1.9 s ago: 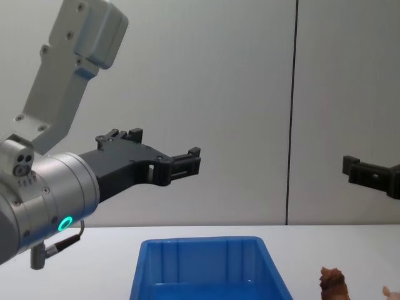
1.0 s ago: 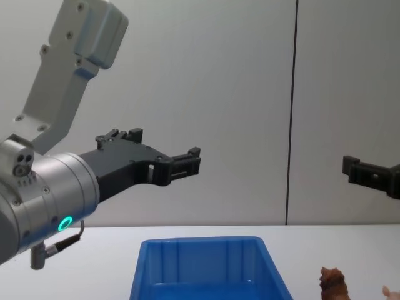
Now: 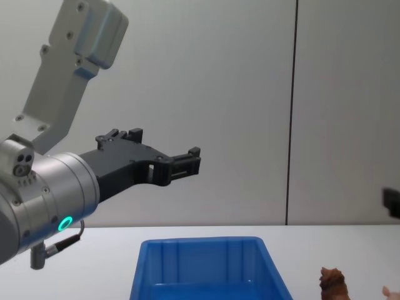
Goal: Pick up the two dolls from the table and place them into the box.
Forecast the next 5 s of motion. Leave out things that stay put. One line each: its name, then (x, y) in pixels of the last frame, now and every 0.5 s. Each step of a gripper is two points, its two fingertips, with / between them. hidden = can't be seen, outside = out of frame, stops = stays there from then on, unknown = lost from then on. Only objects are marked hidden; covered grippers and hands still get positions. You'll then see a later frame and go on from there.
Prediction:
pink toy pig: (394, 296) (394, 296) (394, 296) (393, 296) (390, 296) (388, 296) (394, 278) (391, 217) (347, 169) (287, 158) (239, 204)
right gripper: (386, 199)/(399, 182) outside outside outside outside outside (389, 296)/(399, 288) (381, 235)/(399, 226) (332, 184)/(355, 176) (274, 175)/(297, 167) (228, 205)/(252, 195)

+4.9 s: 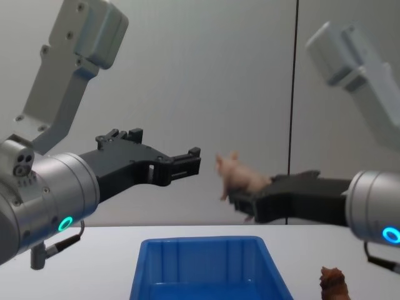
pink toy pig: (242, 182) (226, 291) (246, 298) stops
brown toy lion: (336, 290) (336, 290) (336, 290) (336, 290) (336, 290) (336, 290) (333, 290) (329, 291) (333, 279) (331, 248) (311, 195)
right gripper: (232, 197)/(254, 189) (211, 236)/(242, 219) (201, 253)/(250, 224) (254, 256)/(304, 231) (310, 276)/(348, 262) (366, 296)/(391, 293) outside outside outside (323, 276)/(341, 268) (302, 223)/(321, 215)

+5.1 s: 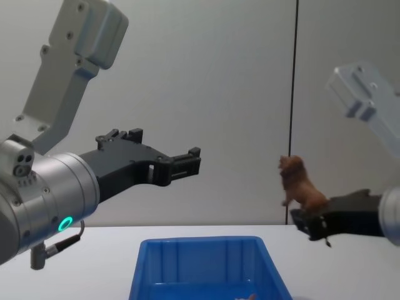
brown toy lion: (303, 190) (253, 197) (176, 295) stops
left gripper: (138, 136)/(196, 159) (138, 136)/(196, 159) (138, 136)/(196, 159) (138, 136)/(196, 159) (138, 136)/(196, 159) (116, 155)/(175, 178) (80, 187)/(140, 209) (44, 219)/(105, 240) (20, 265)/(82, 280) outside outside
right gripper: (294, 217)/(312, 209) (246, 226)/(263, 216) (192, 271)/(222, 253) (222, 257)/(258, 238) (253, 242)/(294, 223) outside outside outside outside outside outside

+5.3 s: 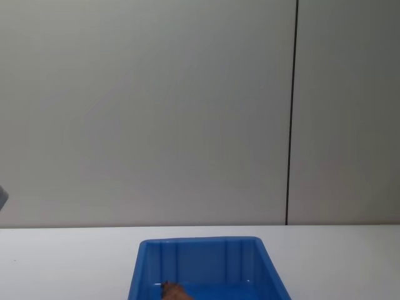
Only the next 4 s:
blue rounded toy: hidden hidden hidden (66, 254) (110, 206) (137, 177) hidden hidden hidden
left gripper: outside outside outside (55, 251)/(81, 256) (103, 202)/(124, 206) (136, 175)/(157, 178) (148, 181)/(176, 184) (159, 187)/(195, 190) (166, 191)/(206, 194)

